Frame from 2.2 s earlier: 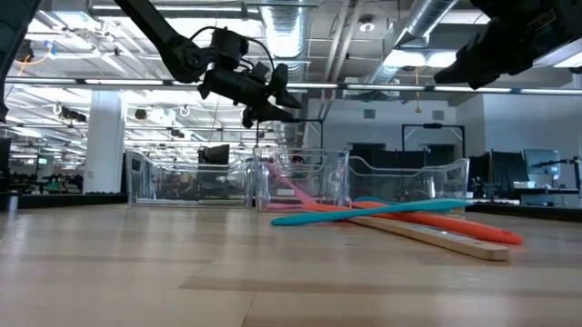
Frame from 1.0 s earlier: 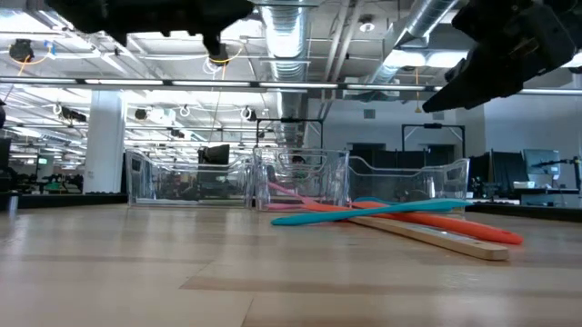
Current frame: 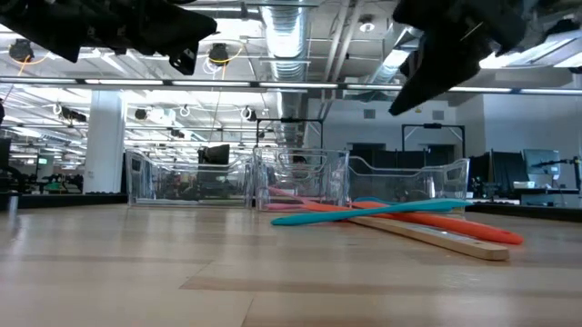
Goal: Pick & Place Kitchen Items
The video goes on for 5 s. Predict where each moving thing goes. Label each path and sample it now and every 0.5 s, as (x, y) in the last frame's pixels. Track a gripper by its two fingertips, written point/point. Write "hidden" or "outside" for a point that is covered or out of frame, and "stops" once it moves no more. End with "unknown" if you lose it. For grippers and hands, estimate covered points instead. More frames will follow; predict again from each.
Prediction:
teal silicone spatula: (373, 212) (373, 212) (373, 212) (373, 212) (373, 212) (374, 211) (368, 180) (358, 98) (366, 11) (340, 28) (315, 44)
robot's left gripper: (217, 27)/(216, 27) (222, 35)/(222, 35) (219, 43)/(219, 43) (220, 41)/(219, 40) stops
robot's right gripper: (391, 114)/(391, 114) (385, 151)/(385, 151) (390, 179)/(378, 176) (388, 197)/(376, 193) (386, 205)/(375, 202) (394, 225)/(385, 220) (384, 206)/(382, 206) (360, 101)/(358, 102) outside/(334, 0) (307, 34)/(308, 36) (306, 47)/(307, 49)

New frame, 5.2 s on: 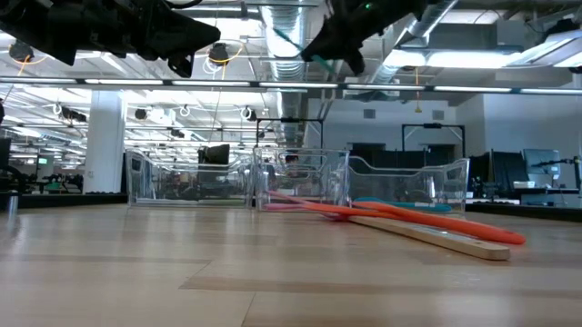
teal silicone spatula: (305, 51) (302, 128) (305, 152) (301, 198) stops
robot's right gripper: (301, 56)/(302, 58) (298, 133)/(300, 134) (301, 155)/(302, 156) (296, 153)/(302, 157) (303, 112)/(308, 117) (368, 92)/(368, 97) (396, 107)/(396, 111) (444, 152)/(452, 156) (399, 114)/(402, 122) (324, 28)/(327, 42) (357, 72)/(358, 73)

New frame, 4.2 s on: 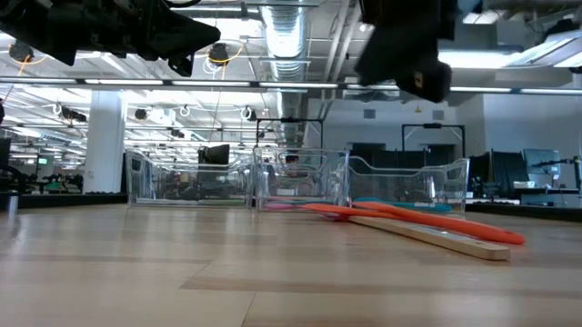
orange silicone spatula: (438, 222) (438, 222) (438, 222) (438, 222) (438, 222) (438, 222) (438, 222) (442, 222) (423, 173) (373, 103) (320, 85)
red spatula with wooden handle: (419, 233) (419, 233) (419, 233) (419, 233) (419, 233) (419, 233) (419, 233) (418, 233) (408, 233) (400, 233) (400, 233)
robot's right gripper: (358, 73)/(361, 84) (330, 36)/(334, 46) (377, 83)/(378, 83) (427, 162)/(428, 162) (432, 176)/(443, 183) (427, 202)/(443, 205) (437, 214)/(450, 214) (444, 236)/(457, 235) (453, 215)/(456, 215) (361, 85)/(364, 87) (323, 89)/(326, 91)

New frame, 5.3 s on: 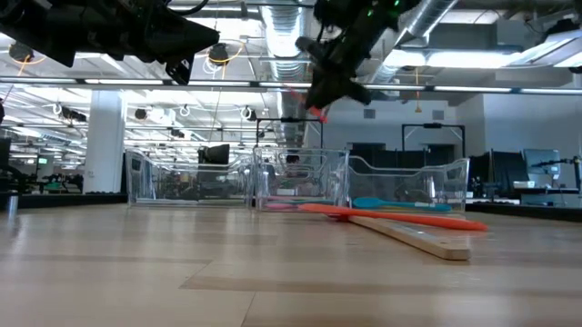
orange silicone spatula: (306, 103) (307, 140) (305, 164) (302, 178) (298, 192) (296, 198) stops
robot's left gripper: (219, 38)/(219, 38) (219, 39)/(219, 39) (219, 39)/(219, 39) (219, 39)/(219, 39) (219, 40)/(219, 40) (214, 53)/(214, 53) stops
robot's right gripper: (307, 109)/(309, 111) (309, 156)/(311, 157) (306, 154)/(318, 160) (319, 103)/(326, 111) (336, 85)/(335, 87) (355, 46)/(355, 48) (394, 95)/(395, 96) (415, 192)/(415, 191) (408, 196)/(408, 196) (399, 195)/(397, 200) (400, 211)/(399, 214)

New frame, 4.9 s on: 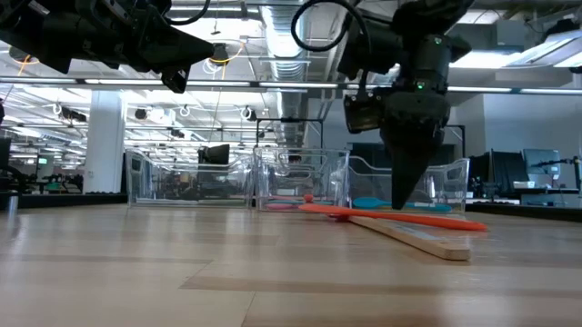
orange silicone spatula: (390, 216) (390, 216) (390, 216) (390, 216) (391, 215) (390, 185) (331, 69) (300, 83) (300, 140) (306, 168) (300, 195)
robot's right gripper: (397, 205)/(396, 209) (396, 213)/(395, 217) (381, 209)/(383, 214) (378, 234)/(379, 236) (380, 228)/(380, 228) (380, 190)/(380, 190) (321, 71)/(321, 71) (288, 64)/(288, 64) (293, 140)/(293, 140) (296, 162)/(300, 164) (289, 143)/(301, 149)

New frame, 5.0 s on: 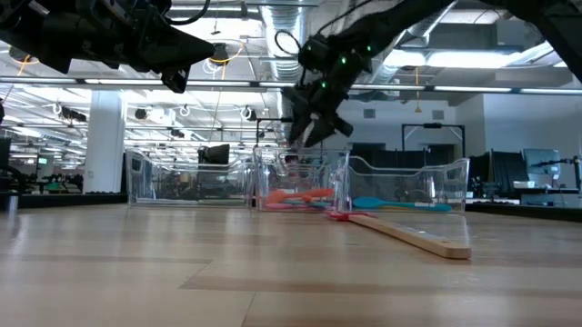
red spatula with wooden handle: (400, 233) (400, 233) (400, 233) (400, 233) (400, 233) (400, 233) (400, 233) (400, 233) (400, 233) (419, 230) (442, 227)
robot's right gripper: (289, 143)/(301, 149) (306, 80)/(313, 86) (345, 23)/(348, 29) outside (416, 29)/(419, 35) (408, 128)/(413, 138) (375, 161)/(381, 173) (374, 187)/(374, 188) (367, 230)/(367, 230) (461, 245)/(461, 245) (472, 236)/(472, 236)

